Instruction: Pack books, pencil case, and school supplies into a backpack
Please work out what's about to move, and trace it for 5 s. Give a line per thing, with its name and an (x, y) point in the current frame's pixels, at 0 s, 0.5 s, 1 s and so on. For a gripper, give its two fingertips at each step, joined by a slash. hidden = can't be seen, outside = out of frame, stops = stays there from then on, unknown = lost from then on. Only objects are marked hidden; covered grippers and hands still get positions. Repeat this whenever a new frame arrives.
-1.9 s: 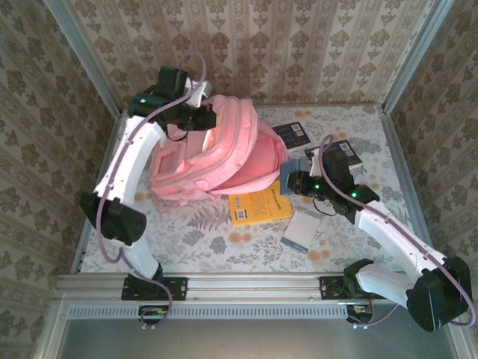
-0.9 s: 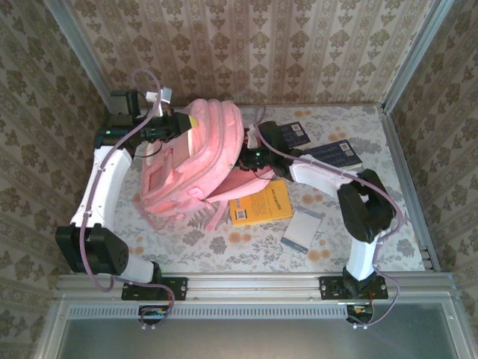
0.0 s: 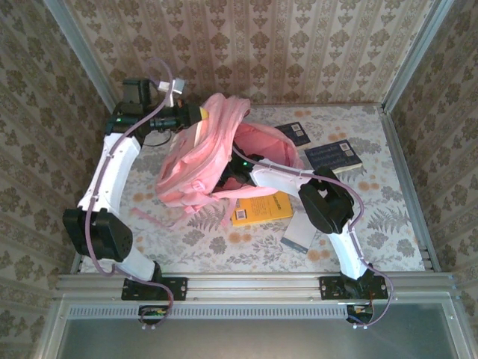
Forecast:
pink backpack: (220, 156) (217, 156) (203, 157) (196, 159) (182, 167) (177, 171) (177, 171) (180, 172) (183, 174) stops
white notepad with grey edge: (302, 230) (302, 230) (302, 230) (302, 230) (302, 230) (302, 230) (302, 230) (297, 227) (291, 223) (290, 218) (289, 214)
yellow book: (260, 203) (260, 203) (260, 203) (260, 203) (260, 203) (260, 203) (260, 203) (257, 201) (254, 199) stops
robot's left gripper: (204, 109)/(204, 109) (191, 112)/(191, 112) (186, 115)/(186, 115) (177, 119)/(177, 119) (184, 133)/(184, 133) (188, 133)/(188, 133) (192, 134)/(192, 134) (196, 137)/(196, 137) (203, 141)/(203, 141) (208, 143)/(208, 143) (208, 144)/(208, 144)
robot's right gripper: (183, 176)/(200, 180) (195, 169)/(214, 174) (215, 156)/(234, 160) (245, 154)/(268, 157) (268, 185)/(292, 185) (276, 220)/(298, 218) (291, 228)/(317, 230) (299, 228)/(322, 237) (286, 219)/(301, 228) (285, 214)/(298, 222) (287, 203)/(301, 210)

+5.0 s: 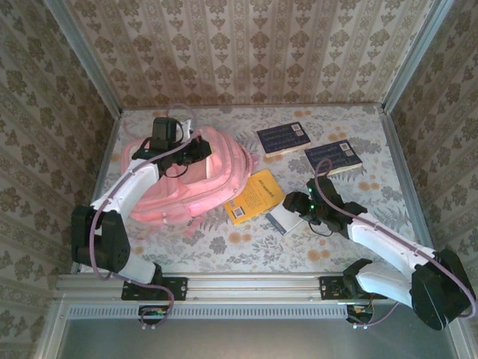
white notepad with grey edge: (289, 214) (287, 213) (290, 211) (296, 210) (297, 212) (296, 212) (295, 210) (294, 206) (295, 206) (295, 209) (283, 195)
robot's left gripper: (208, 144)/(209, 144) (209, 144)/(209, 144) (211, 148)/(214, 147) (202, 144)/(217, 142) (227, 163)/(242, 160) (269, 191)/(281, 185) (261, 190)/(275, 183) (269, 197)/(281, 188) (277, 195)/(282, 190) (277, 190)/(279, 189) (259, 163)/(261, 162)
robot's right gripper: (287, 203)/(301, 210) (285, 208)/(289, 209) (290, 205)/(290, 206) (299, 204)/(299, 204) (299, 207)/(299, 207) (299, 209)/(300, 209) (299, 207)/(299, 207) (298, 202)/(298, 203) (298, 201)/(298, 201) (299, 202)/(302, 210) (296, 192)/(310, 206)

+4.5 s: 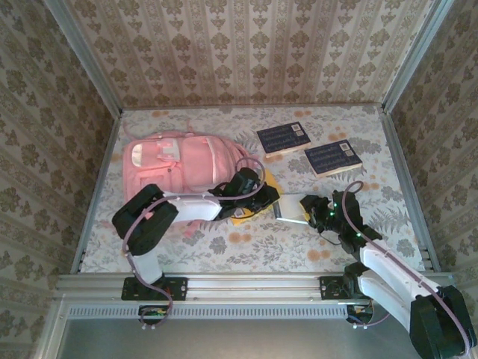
pink backpack: (185, 178) (185, 178) (185, 178) (185, 178) (185, 178) (185, 178) (185, 178) (185, 178) (190, 176) (196, 174) (208, 173)
white notepad with grey edge: (295, 209) (283, 195) (270, 182) (267, 184) (264, 185) (269, 185) (285, 188) (292, 188) (295, 187) (297, 187) (292, 183)
yellow book: (252, 197) (252, 197) (252, 197) (252, 197) (252, 197) (252, 197) (252, 197) (252, 197) (254, 198) (256, 201) (264, 212)
robot's left gripper: (277, 190)/(279, 189) (260, 164)/(261, 163) (251, 161)/(253, 159) (246, 164)/(247, 163) (243, 164)/(244, 163) (238, 167)/(243, 164) (199, 149)/(212, 142) (209, 154)/(217, 149) (216, 155)/(221, 152) (216, 149)/(216, 149) (210, 137)/(211, 137)
robot's right gripper: (299, 202)/(302, 209) (297, 192)/(310, 207) (278, 184)/(283, 190) (282, 178)/(283, 181) (279, 181)/(281, 185) (277, 188)/(278, 188) (298, 190)/(299, 191) (303, 190)/(304, 192) (304, 190)/(305, 192) (305, 191)/(307, 192) (303, 181)/(305, 182)

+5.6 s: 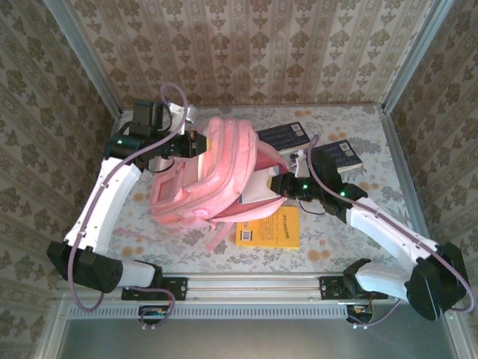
pink backpack: (214, 174) (208, 170) (207, 169) (204, 168) (197, 171) (189, 175) (185, 177) stops
white notepad with grey edge: (259, 185) hidden (233, 178) hidden hidden hidden hidden hidden hidden hidden hidden
robot's left gripper: (204, 138)/(204, 138) (199, 130)/(199, 130) (198, 127)/(198, 127) (193, 127)/(193, 127) (179, 125)/(179, 125) (195, 137)/(206, 136) (241, 209)/(246, 211) (249, 242)/(253, 245) (248, 238)/(252, 240) (243, 218)/(248, 220) (245, 217)/(250, 219)
robot's right gripper: (269, 184)/(271, 185) (240, 164)/(242, 165) (202, 176)/(216, 181) (222, 169)/(241, 172) (254, 169)/(274, 170) (276, 189)/(297, 192) (282, 195)/(302, 200) (275, 191)/(294, 197) (273, 193)/(291, 200) (274, 201)/(291, 206) (279, 217)/(291, 220)

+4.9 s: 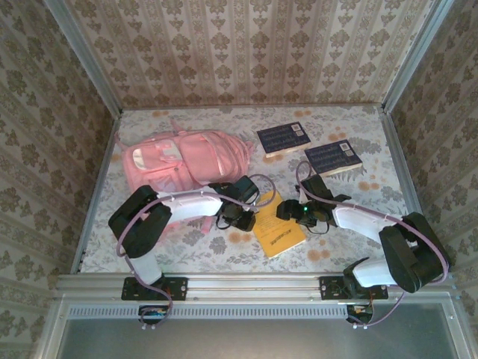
yellow book: (274, 224) (272, 224) (275, 216) (276, 207) (274, 199) (274, 193) (272, 188) (260, 170) (247, 152) (240, 144) (239, 143)
robot's left gripper: (245, 217)/(250, 219) (244, 217)/(250, 219) (246, 216)/(251, 218) (247, 199)/(261, 199) (248, 189)/(261, 183) (262, 178)/(266, 174) (260, 171)/(262, 170) (230, 147)/(231, 146) (224, 139)/(224, 136) (222, 136)/(222, 133) (220, 135)/(221, 133)
robot's right gripper: (278, 216)/(293, 220) (284, 218)/(289, 220) (276, 216)/(278, 217) (284, 207)/(286, 208) (281, 196)/(282, 198) (281, 193)/(282, 194) (281, 184)/(294, 194) (284, 173)/(292, 189) (255, 163)/(260, 179) (247, 161)/(252, 177) (246, 161)/(251, 177)

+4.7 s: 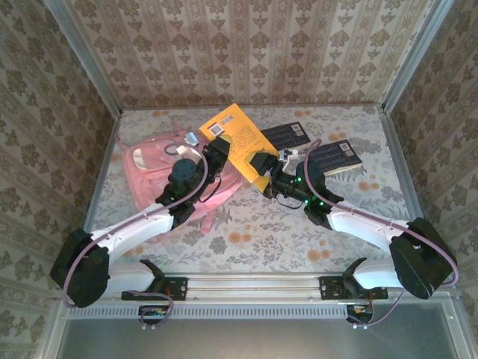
yellow book: (239, 143) (238, 143) (235, 138) (261, 145) (262, 162) (260, 168) (261, 168) (264, 167) (264, 164) (261, 164) (273, 162)
robot's left gripper: (220, 134)/(221, 132) (219, 134)/(220, 132) (211, 132)/(211, 130) (193, 149)/(200, 138) (202, 159)/(209, 147) (223, 155)/(227, 146) (225, 157)/(228, 148) (224, 166)/(231, 157) (234, 156)/(235, 152) stops
robot's right gripper: (246, 161)/(252, 177) (244, 154)/(248, 166) (256, 144)/(257, 147) (275, 149)/(276, 151) (282, 166)/(283, 168) (282, 169)/(282, 171) (282, 168)/(282, 170) (283, 166)/(283, 169) (282, 165)/(282, 168) (281, 164)/(282, 171) (280, 169)/(281, 170)

